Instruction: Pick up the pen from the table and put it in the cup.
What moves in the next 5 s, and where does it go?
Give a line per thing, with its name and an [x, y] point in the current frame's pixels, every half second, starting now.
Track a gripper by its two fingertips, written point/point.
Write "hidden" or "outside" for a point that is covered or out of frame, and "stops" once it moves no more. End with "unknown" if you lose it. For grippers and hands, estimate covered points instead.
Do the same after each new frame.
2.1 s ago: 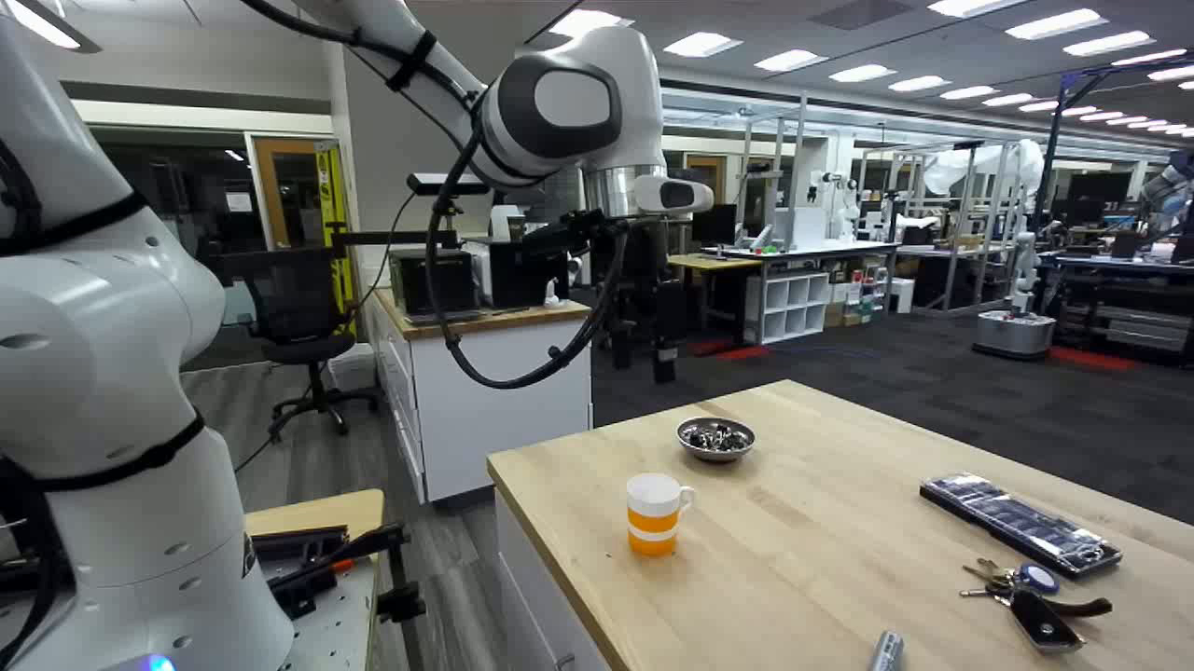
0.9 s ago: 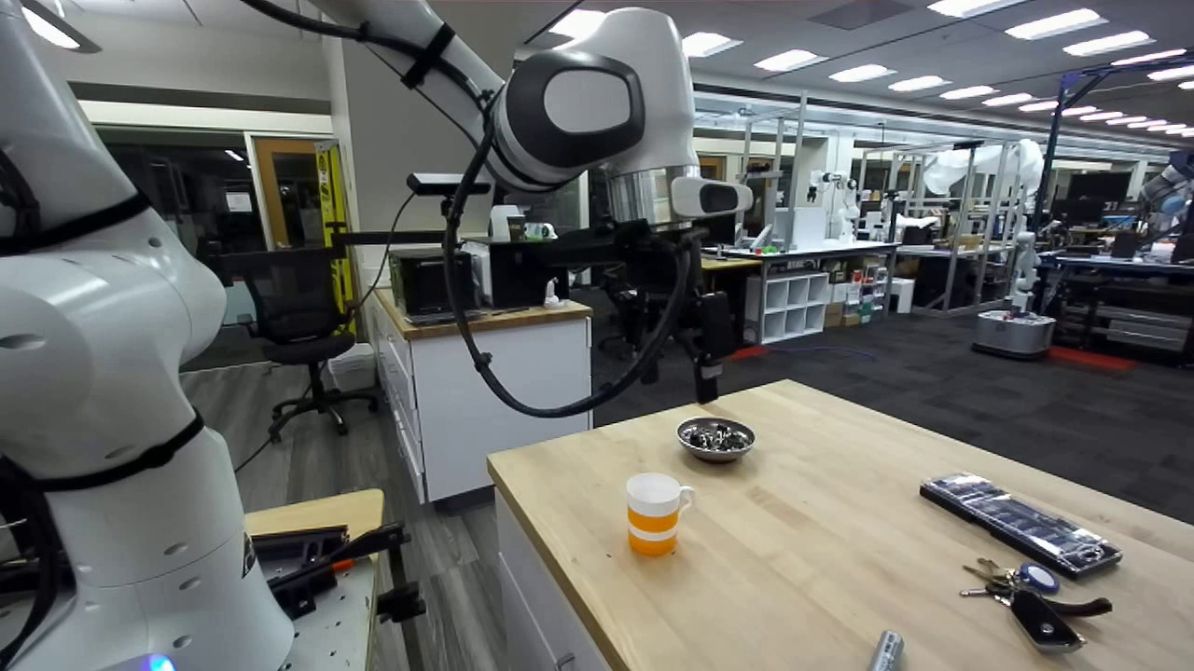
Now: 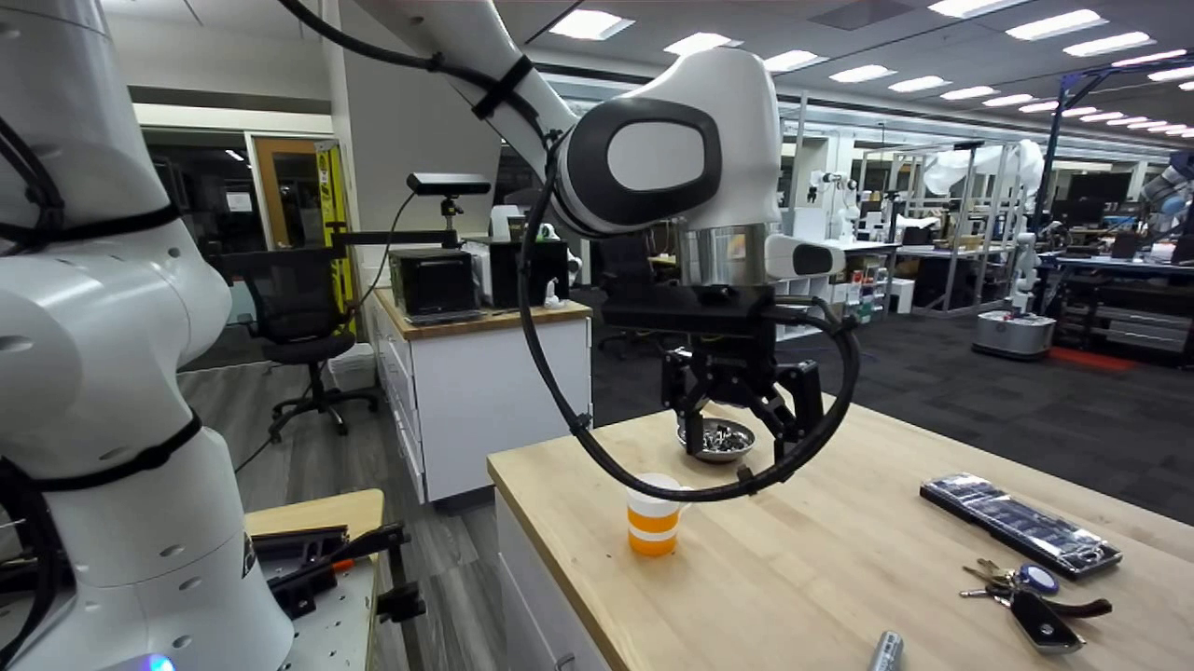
gripper: [782, 476]/[700, 454] [781, 476]/[699, 453] [817, 470]/[727, 456] [855, 512]/[755, 494] [891, 564]/[783, 539] [945, 597]/[828, 569] [970, 644]/[851, 607] outside/[845, 627] outside/[827, 633] outside/[811, 650] outside/[805, 665]

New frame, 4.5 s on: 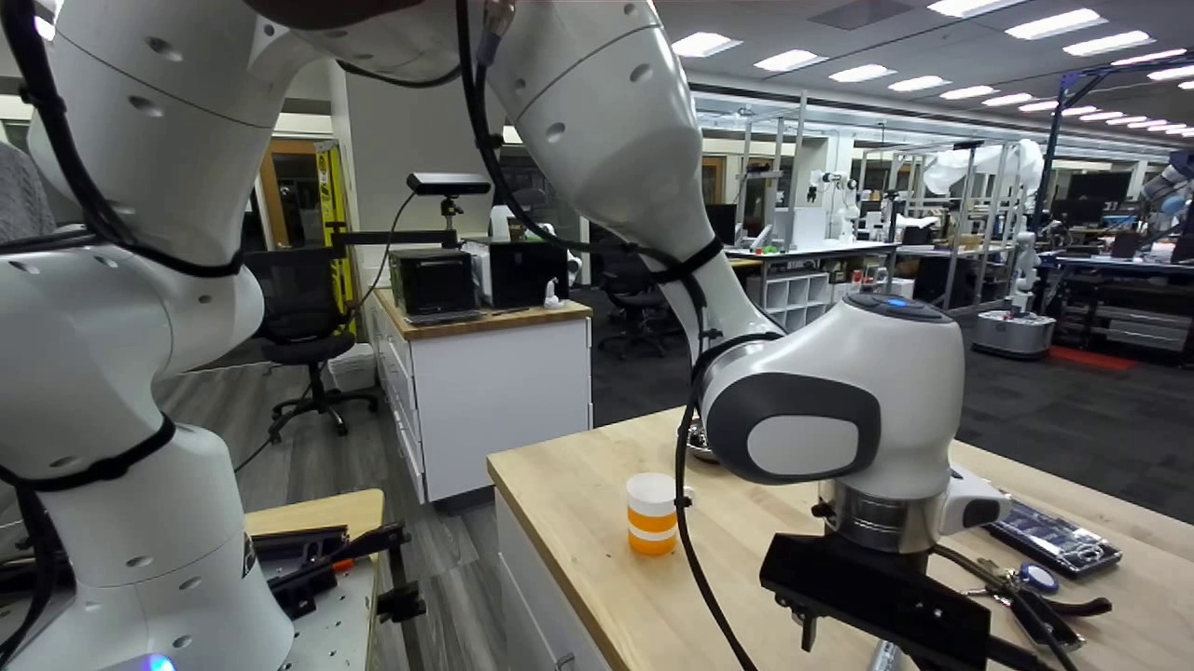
gray marker pen with black cap: [884, 662] hidden hidden hidden hidden hidden [794, 542] [770, 513] [746, 491] [722, 478] [699, 466]
gripper: outside/[812, 649] outside/[804, 664] outside outside outside/[854, 661] [848, 611]/[816, 600] [811, 557]/[781, 549] [793, 527]/[765, 521] [766, 507]/[740, 502] [740, 493]/[715, 487] [722, 478]/[699, 472]

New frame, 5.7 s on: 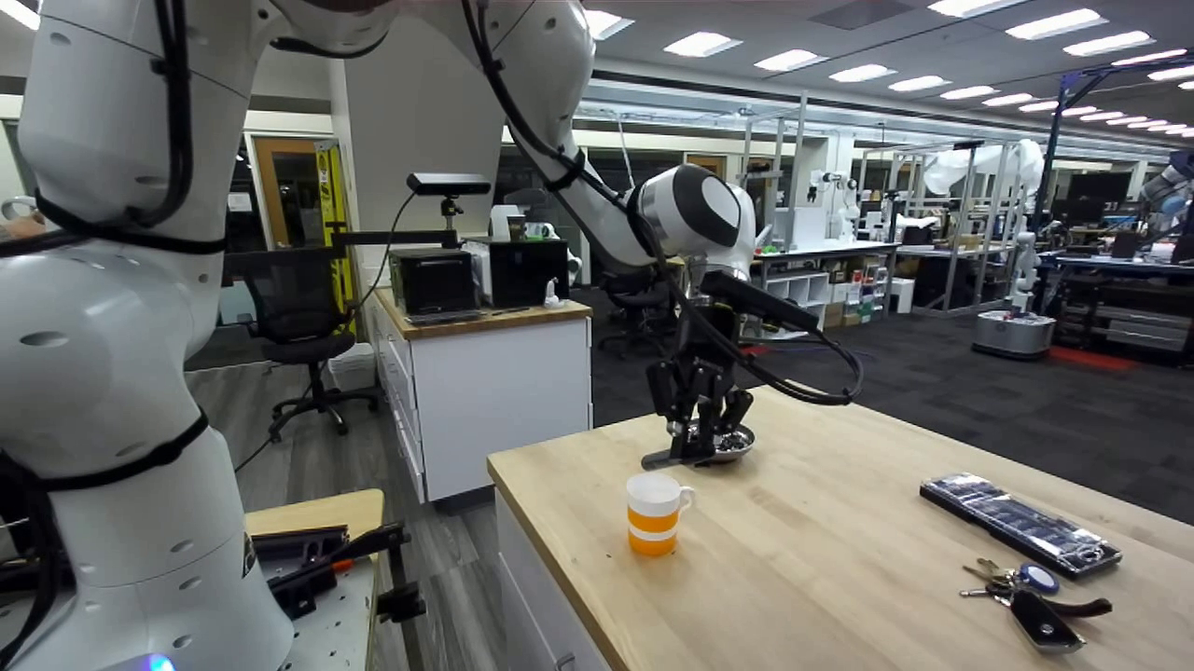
gray marker pen with black cap: [674, 455] [673, 462] [687, 458] [712, 449] [722, 445] [724, 449] [720, 455] [705, 464] [696, 466] [681, 462] [666, 459]
gripper: [702, 467]/[681, 461] [701, 472]/[683, 466] [724, 467]/[707, 463] [746, 454]/[729, 452] [757, 452]/[741, 451] [755, 455]/[739, 455] [754, 459]/[737, 458] [739, 469]/[722, 468] [731, 467]/[714, 466] [713, 462]/[697, 460] [698, 458]/[684, 456]

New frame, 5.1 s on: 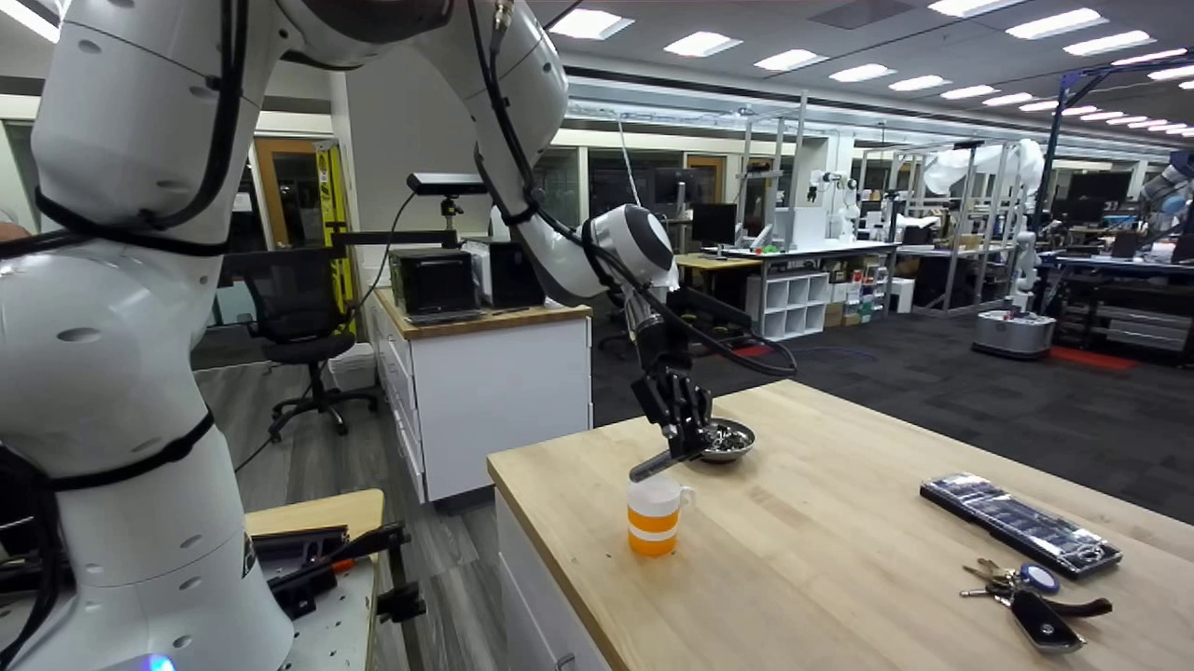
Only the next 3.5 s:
gray marker pen with black cap: [664, 458] [657, 464] [656, 467] [663, 463] [664, 461] [664, 468] [663, 479] [662, 488]
gripper: [696, 458]/[682, 456] [689, 461]/[676, 459] [687, 463]/[674, 462] [695, 458]/[684, 456] [698, 454]/[686, 453] [695, 451]/[679, 450] [700, 443]/[668, 440] [717, 435]/[673, 436]

